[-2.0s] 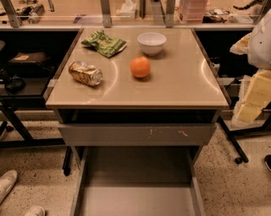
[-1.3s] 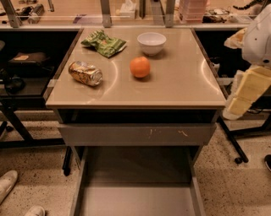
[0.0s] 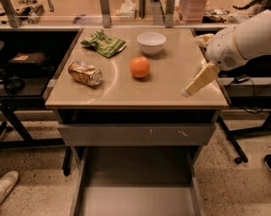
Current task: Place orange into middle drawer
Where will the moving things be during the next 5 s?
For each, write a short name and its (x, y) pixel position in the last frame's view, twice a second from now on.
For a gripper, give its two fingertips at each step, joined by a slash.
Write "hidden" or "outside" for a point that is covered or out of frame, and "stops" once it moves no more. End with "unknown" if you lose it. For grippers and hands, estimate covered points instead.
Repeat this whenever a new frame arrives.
robot gripper with yellow padded fingers: (184, 94)/(194, 39) (176, 92)/(189, 39) (163, 86)/(176, 38) (154, 83)/(169, 40) (147, 83)/(161, 44) (141, 83)/(152, 49) (140, 83)/(149, 51) (138, 78)/(143, 56) (137, 76)/(141, 59) stops

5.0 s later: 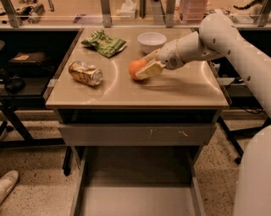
orange: (139, 70) (140, 70) (151, 78) (161, 94) (166, 112) (170, 128) (170, 148) (162, 170) (158, 178) stops
robot gripper with yellow padded fingers: (137, 76)/(141, 59) (138, 77)/(142, 59) (151, 88)/(154, 64) (160, 107)/(165, 78) (164, 126)/(169, 96) (169, 141)/(173, 112) (169, 161)/(172, 132) (161, 183)/(164, 156) (157, 189)/(160, 164) (155, 186)/(159, 164) (156, 184)/(162, 165)

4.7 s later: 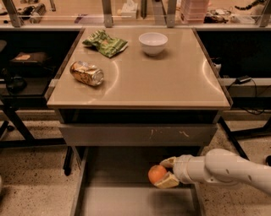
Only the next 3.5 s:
orange: (158, 175) (160, 176) (160, 178) (159, 179) (159, 179) (160, 177) (162, 175) (164, 174)
robot gripper with yellow padded fingers: (155, 184)/(160, 164) (156, 184)/(162, 166) (156, 185)/(162, 167) (156, 187)/(162, 169) (156, 187)/(162, 169) (156, 186)/(162, 168) (156, 189)/(167, 162) (156, 192)/(170, 157)

